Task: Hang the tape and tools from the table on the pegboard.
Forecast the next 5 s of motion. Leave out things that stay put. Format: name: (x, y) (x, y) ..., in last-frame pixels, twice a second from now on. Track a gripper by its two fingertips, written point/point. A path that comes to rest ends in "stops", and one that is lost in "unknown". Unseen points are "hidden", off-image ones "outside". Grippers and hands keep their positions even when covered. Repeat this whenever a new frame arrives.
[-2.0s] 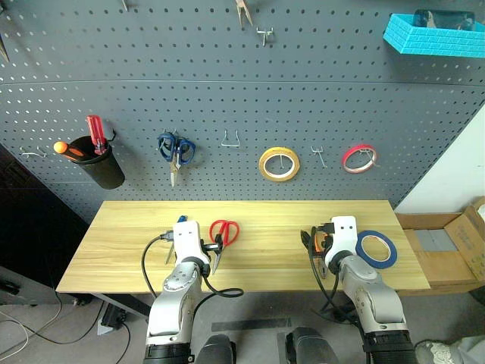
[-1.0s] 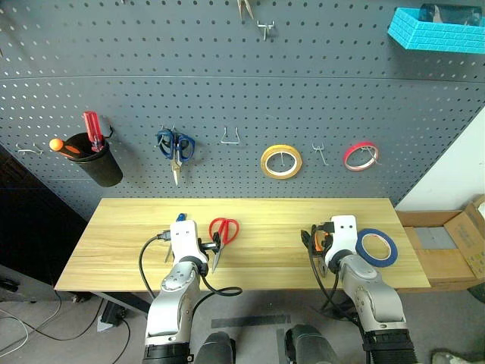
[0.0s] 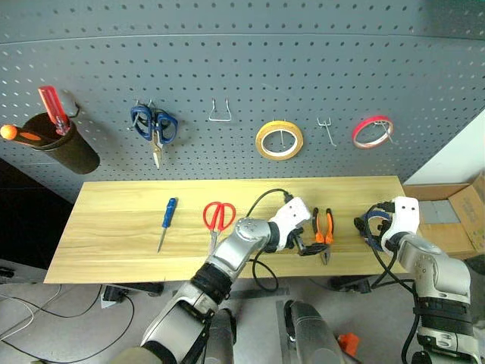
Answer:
blue tape roll: (381, 229) (376, 221) (377, 218) (381, 215) (371, 203) (355, 165) (330, 169) (325, 158) (308, 163) (305, 162) (316, 152)
orange and black pliers: (324, 234) (321, 227) (321, 225) (321, 225) (322, 228) (318, 243) (318, 246) (319, 246) (319, 246) (314, 242) (321, 237)
red-handled scissors: (217, 224) (211, 222) (211, 219) (211, 218) (213, 221) (217, 239) (220, 241) (219, 241) (217, 241) (216, 237) (217, 229)
blue-handled screwdriver: (167, 222) (159, 221) (159, 218) (158, 218) (162, 221) (171, 235) (173, 236) (174, 236) (174, 237) (170, 236) (167, 227)
left gripper: (307, 218)/(329, 246) (324, 229)/(338, 259) (322, 220)/(336, 248) (318, 211)/(334, 240) (302, 197)/(320, 224) (271, 185)/(295, 204) (267, 182)/(290, 200) (268, 181)/(293, 199) (270, 183)/(294, 201) (264, 233)/(286, 256) (250, 242)/(273, 266)
right gripper: (355, 219)/(401, 221) (354, 223)/(396, 224) (352, 214)/(392, 217) (371, 216)/(378, 218) (360, 219)/(366, 215) (333, 187)/(339, 178) (313, 192)/(319, 183) (311, 179)/(317, 171) (306, 197)/(321, 173) (309, 228)/(339, 212) (313, 221)/(351, 214)

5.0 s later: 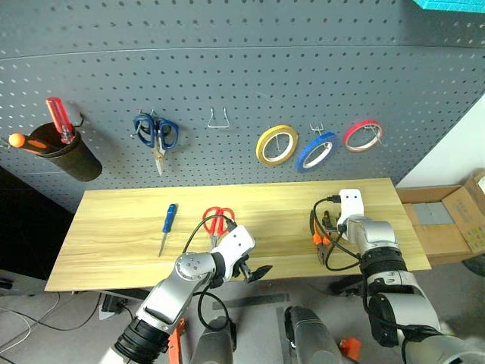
blue tape roll: (316, 152) (325, 149) (327, 146) (326, 146) (326, 145) (319, 145) (324, 143) (328, 143) (330, 144) (331, 145) (331, 149)
orange and black pliers: (321, 237) (320, 234) (321, 231) (323, 233) (322, 232) (321, 231) (320, 230) (318, 230) (294, 211) (271, 192) (246, 143)
red-handled scissors: (217, 229) (216, 227) (215, 224) (217, 223) (216, 223) (215, 224) (214, 223) (214, 222) (217, 221) (219, 221) (223, 221)
blue-handled screwdriver: (167, 227) (166, 225) (165, 224) (167, 221) (166, 222) (165, 223) (164, 221) (163, 221) (166, 219) (168, 218) (174, 218)
left gripper: (250, 242)/(273, 266) (251, 242)/(274, 266) (253, 238)/(276, 262) (254, 237)/(277, 261) (252, 238)/(275, 261) (252, 237)/(274, 261) (250, 238)/(273, 262) (247, 240)/(270, 264) (238, 232)/(264, 255) (229, 225)/(258, 245) (215, 209)/(247, 225)
right gripper: (313, 221)/(351, 214) (310, 210)/(349, 209) (309, 209)/(344, 209) (295, 221)/(337, 218) (300, 223)/(336, 221) (305, 224)/(333, 223) (308, 225)/(326, 224) (305, 215)/(324, 213) (281, 199)/(302, 194) (257, 184)/(280, 175) (232, 139)/(260, 126)

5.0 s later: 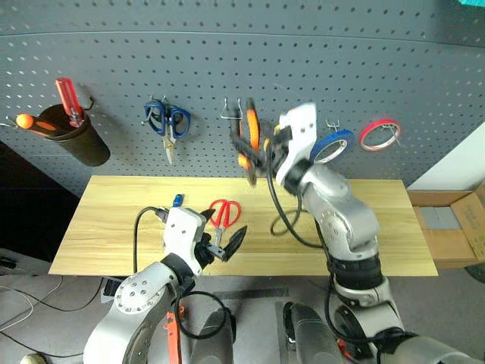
orange and black pliers: (246, 143) (245, 115) (243, 87) (244, 77) (242, 89) (241, 101) (233, 101) (225, 98) (222, 96) (221, 96) (233, 110)
red-handled scissors: (223, 221) (224, 222) (225, 223) (226, 223) (227, 223) (227, 223) (225, 222) (221, 220) (219, 218) (217, 216) (215, 227)
left gripper: (215, 209)/(247, 225) (208, 190)/(243, 203) (201, 171)/(238, 181) (196, 163)/(235, 171) (197, 166)/(236, 175) (197, 170)/(237, 178) (192, 200)/(232, 209) (191, 227)/(229, 236) (194, 234)/(223, 241) (202, 237)/(214, 242) (184, 234)/(191, 238)
right gripper: (232, 139)/(260, 126) (229, 109)/(260, 98) (226, 79)/(259, 69) (226, 73)/(260, 64) (225, 110)/(257, 94) (224, 147)/(254, 124) (233, 186)/(253, 185) (236, 222)/(240, 263) (248, 231)/(249, 278) (255, 226)/(255, 267) (265, 184)/(253, 223)

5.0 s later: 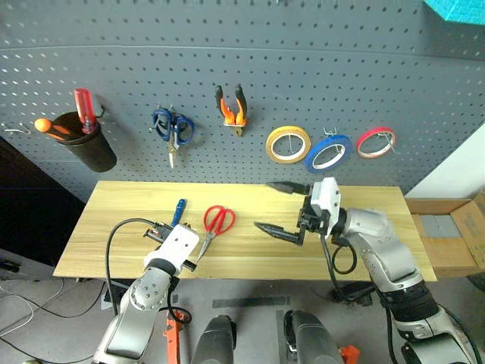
blue tape roll: (328, 154) (331, 154) (331, 150) (331, 146) (329, 143) (326, 141) (328, 145) (336, 156) (336, 162) (334, 163) (331, 163)
orange and black pliers: (233, 110) (235, 111) (232, 105) (227, 100) (224, 97) (221, 96) (224, 99) (239, 113) (241, 120) stops
red-handled scissors: (215, 227) (216, 227) (215, 224) (213, 221) (211, 220) (209, 219) (211, 198) (186, 166) (177, 147) (178, 158) (179, 150)
left gripper: (184, 234)/(191, 238) (183, 230)/(198, 235) (180, 233)/(206, 241) (179, 233)/(211, 242) (189, 232)/(207, 237) (197, 231)/(204, 233) (197, 212)/(203, 214) (173, 185)/(180, 187) (168, 168)/(176, 170) (171, 178)/(178, 180) (149, 180)/(197, 184)
right gripper: (265, 184)/(253, 223) (262, 186)/(251, 225) (257, 200)/(248, 239) (254, 209)/(247, 247) (255, 209)/(248, 246) (255, 208)/(248, 245) (259, 189)/(249, 227) (260, 168)/(243, 207) (258, 158)/(240, 196) (261, 157)/(243, 194) (263, 162)/(246, 200)

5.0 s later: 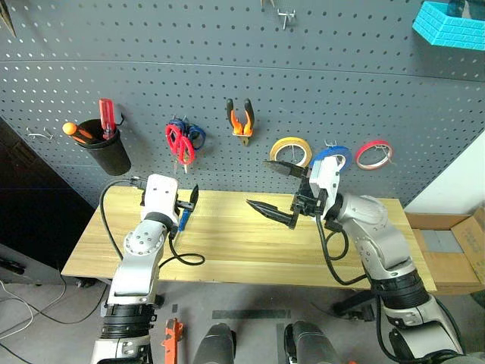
blue tape roll: (331, 163) (328, 158) (333, 140) (334, 145) (335, 151) (338, 158) (333, 159) (333, 158) (332, 156) (329, 156) (328, 155)
orange and black pliers: (242, 121) (235, 115) (223, 93) (230, 98) (237, 103) (246, 111) (242, 114) (240, 113) (236, 112) stops
red-handled scissors: (179, 150) (172, 141) (155, 125) (162, 128) (169, 132) (183, 136) (177, 140) (179, 140) (175, 139) (170, 139) (170, 139)
blue-handled screwdriver: (182, 227) (178, 223) (169, 214) (152, 192) (135, 170) (92, 110) (62, 70) (77, 85) (94, 106) (87, 113) (73, 116)
left gripper: (149, 180)/(197, 184) (131, 205)/(176, 206) (146, 206)/(189, 208) (136, 186)/(166, 187) (126, 166)/(144, 167) (87, 102)/(98, 103) (55, 58)/(64, 58) (72, 75)/(82, 75) (88, 98)/(98, 98) (81, 105)/(91, 105) (61, 110)/(80, 108)
right gripper: (263, 162)/(246, 200) (225, 183)/(209, 222) (222, 182)/(205, 219) (215, 159)/(195, 196) (209, 136)/(185, 174) (194, 115)/(168, 152) (205, 118)/(178, 152) (210, 124)/(181, 155) (221, 131)/(192, 159) (227, 137)/(199, 164) (229, 139)/(201, 167)

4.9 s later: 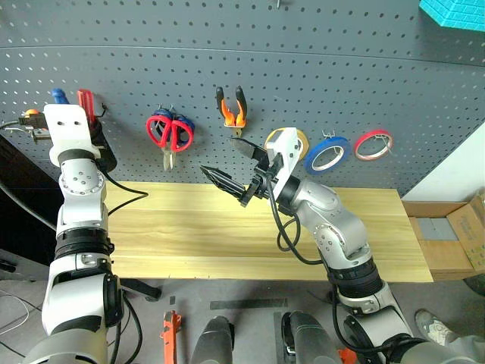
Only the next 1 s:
blue-handled screwdriver: (73, 116) hidden (92, 132)
left gripper: (64, 108)/(75, 108) (48, 115)/(102, 107) (139, 161)/(191, 158)
right gripper: (228, 139)/(200, 166) (230, 140)/(202, 169) (267, 178)/(243, 205)

